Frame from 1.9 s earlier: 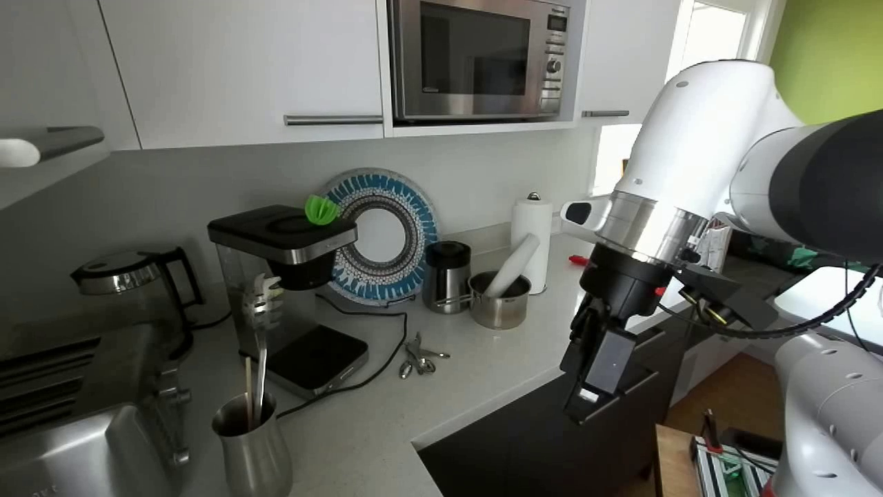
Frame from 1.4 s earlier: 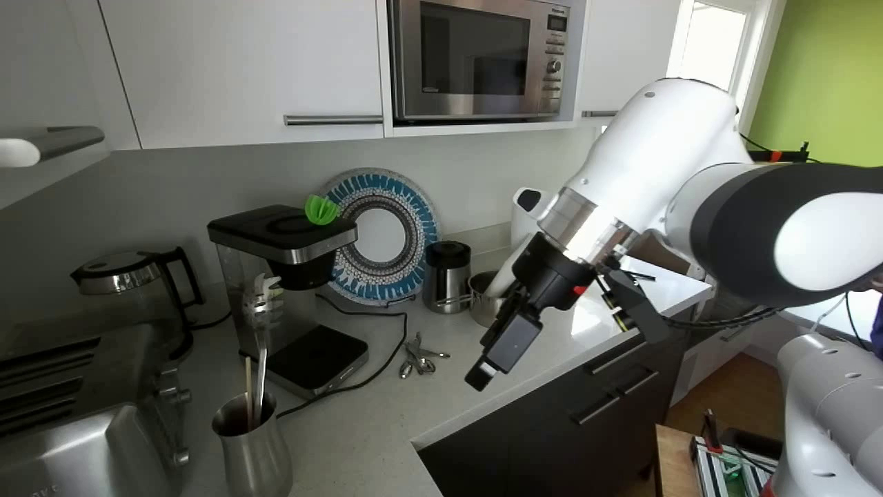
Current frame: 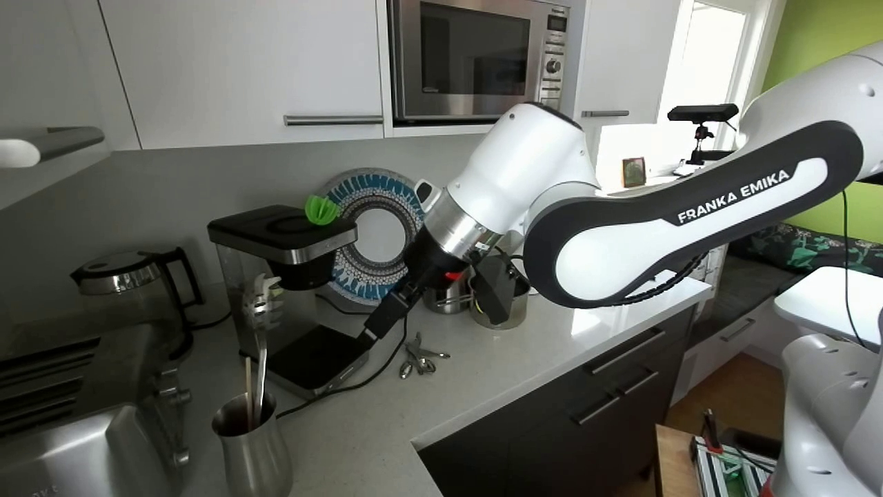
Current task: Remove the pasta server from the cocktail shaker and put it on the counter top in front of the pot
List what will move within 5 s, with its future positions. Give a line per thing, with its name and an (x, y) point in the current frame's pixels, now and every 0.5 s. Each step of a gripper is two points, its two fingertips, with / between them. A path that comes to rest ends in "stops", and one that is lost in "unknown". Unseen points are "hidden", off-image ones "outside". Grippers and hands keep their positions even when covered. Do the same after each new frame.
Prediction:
metal pasta server: (261, 367) (261, 367) (261, 367) (261, 367) (261, 367) (261, 367) (259, 371) (256, 371) (245, 347) (232, 305) (259, 280)
gripper: (391, 312)/(365, 343) (374, 274)/(342, 295) (364, 264)/(330, 283) (339, 261)/(300, 271) (322, 268)/(284, 273) (295, 284)/(271, 287) (267, 294)/(256, 296) (253, 289)/(252, 289) (246, 276)/(245, 276) (234, 218)/(233, 218) (259, 180)/(258, 179)

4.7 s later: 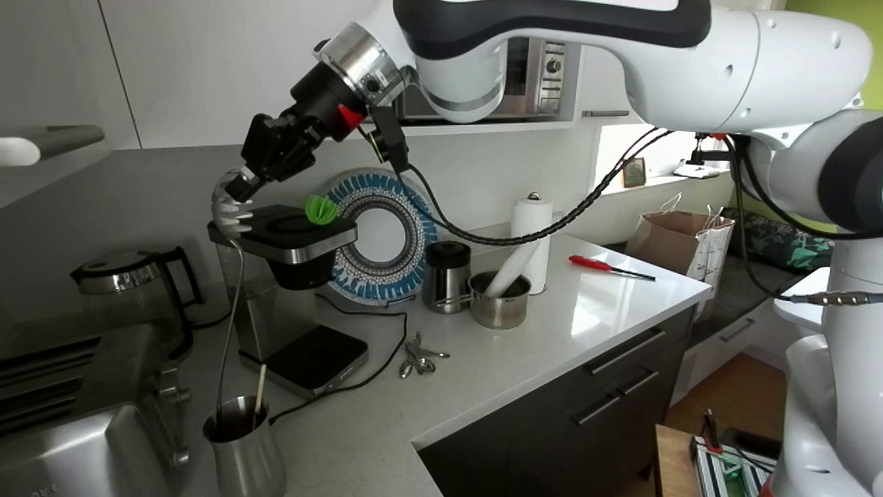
metal pasta server: (230, 286) (273, 276) (338, 278) (415, 284) (471, 298) (509, 319) (512, 316) (506, 316) hidden (512, 322) (519, 322)
gripper: (237, 199)/(236, 199) (272, 179)/(271, 179) (330, 188)/(330, 188) (403, 238)/(403, 239) (452, 273)/(452, 273) (474, 310)/(474, 311) (479, 316)/(479, 317) (473, 321)/(473, 321) (468, 356)/(468, 357) (480, 348)/(480, 349) (488, 339)/(488, 340)

